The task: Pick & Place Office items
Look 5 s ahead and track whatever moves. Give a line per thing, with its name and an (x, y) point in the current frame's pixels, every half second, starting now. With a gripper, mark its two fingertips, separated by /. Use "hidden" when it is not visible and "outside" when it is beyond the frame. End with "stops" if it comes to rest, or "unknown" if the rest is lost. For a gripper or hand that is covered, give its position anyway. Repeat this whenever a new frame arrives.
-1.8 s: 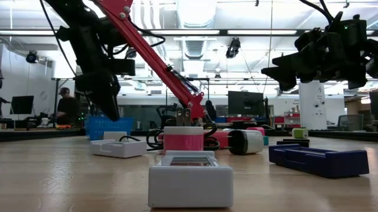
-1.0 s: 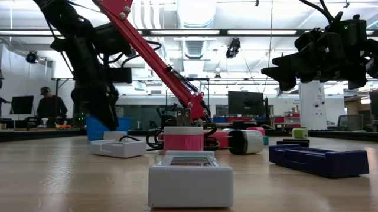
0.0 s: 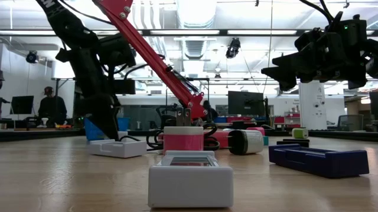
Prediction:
white wall charger: (116, 137) (119, 122) (122, 107) (125, 92) (128, 85) (125, 90) (118, 105) hidden hidden hidden hidden
robot's left gripper: (118, 139)/(116, 141) (117, 138)/(115, 141) (124, 115)/(124, 116) (127, 93)/(129, 93) (131, 87)/(134, 86) (126, 92)/(129, 90) (116, 109)/(120, 108) (111, 124)/(116, 124) (113, 128)/(117, 127) (111, 128)/(118, 127) (115, 113)/(122, 111)

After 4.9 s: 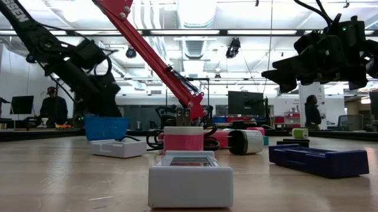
robot's left gripper: (114, 118)/(121, 117) (124, 87)/(128, 85) (131, 71)/(132, 67) (132, 71)/(132, 68) (134, 79)/(134, 77) (133, 80)/(133, 79) stops
robot's right gripper: (270, 67)/(261, 75) (270, 70)/(261, 79) (262, 88)/(256, 95) (255, 90)/(251, 95) (264, 111)/(256, 111) (260, 126)/(250, 124) (263, 135)/(252, 133) (264, 136)/(254, 134) (265, 136)/(255, 134) (265, 137)/(256, 135) (264, 137)/(257, 136)

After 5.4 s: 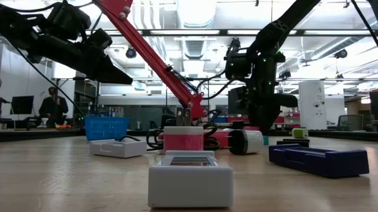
pink wall charger: (253, 133) (241, 117) (205, 86) (177, 66) (164, 63) (162, 59) (163, 59) (164, 59) (164, 59) (164, 59) (156, 65)
robot's left gripper: (132, 83)/(132, 81) (133, 82)/(132, 81) (130, 71)/(132, 70) (130, 55)/(131, 51) (143, 60)/(145, 58) (163, 60)/(165, 57) (168, 54)/(170, 51) (169, 53)/(170, 51) (169, 53)/(170, 51) (169, 53)/(170, 51) (169, 56)/(170, 54)
robot's right gripper: (260, 136)/(254, 135) (246, 120)/(241, 119) (206, 92)/(204, 92) (174, 68)/(173, 70) (163, 66)/(162, 68) (162, 62)/(161, 64) (162, 60)/(161, 62) (162, 59)/(161, 61) (162, 59)/(161, 61) (162, 60)/(161, 63) (169, 82)/(168, 88)

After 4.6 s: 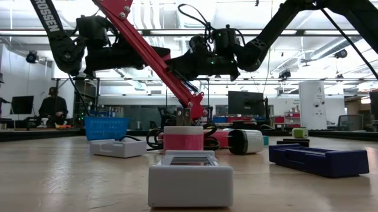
pink wall charger: (164, 59) (154, 67) (145, 75) (131, 91) hidden hidden hidden hidden hidden hidden hidden
robot's left gripper: (169, 53)/(170, 51) (169, 59)/(170, 57) (157, 71)/(159, 69) (135, 92)/(137, 91) (126, 112)/(129, 113) (125, 119)/(128, 120) (125, 118)/(128, 120) (126, 113)/(131, 115) (129, 89)/(134, 89) (126, 69)/(130, 67) (123, 63)/(126, 60)
robot's right gripper: (162, 62)/(161, 67) (174, 89)/(173, 94) (201, 101)/(199, 107) (214, 110)/(210, 116) (233, 118)/(229, 124) (246, 94)/(243, 104) (274, 93)/(269, 104) (298, 92)/(288, 105) (303, 104)/(295, 111) (258, 117)/(261, 120) (258, 138)/(262, 140)

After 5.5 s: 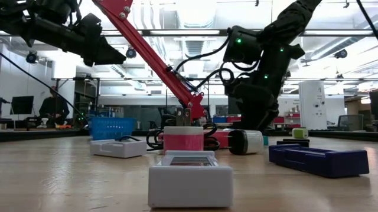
teal and white charger: (256, 141) (264, 140) (272, 140) (292, 140) (292, 112) (331, 75) (363, 45) hidden hidden hidden hidden
robot's right gripper: (242, 145)/(250, 145) (250, 149)/(253, 148) (259, 146)/(260, 145) (284, 145)/(285, 143) (279, 112)/(282, 114) (299, 70)/(292, 78) outside/(370, 46) outside outside outside outside

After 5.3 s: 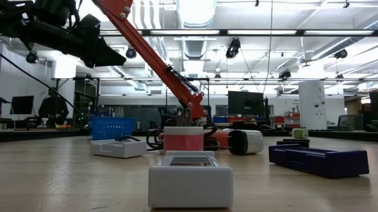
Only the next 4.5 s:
robot's right gripper: outside outside outside outside outside (374, 115)/(345, 125) (309, 105)/(306, 130) (305, 124)/(314, 148) (319, 174)/(321, 173) (309, 184)/(311, 172)

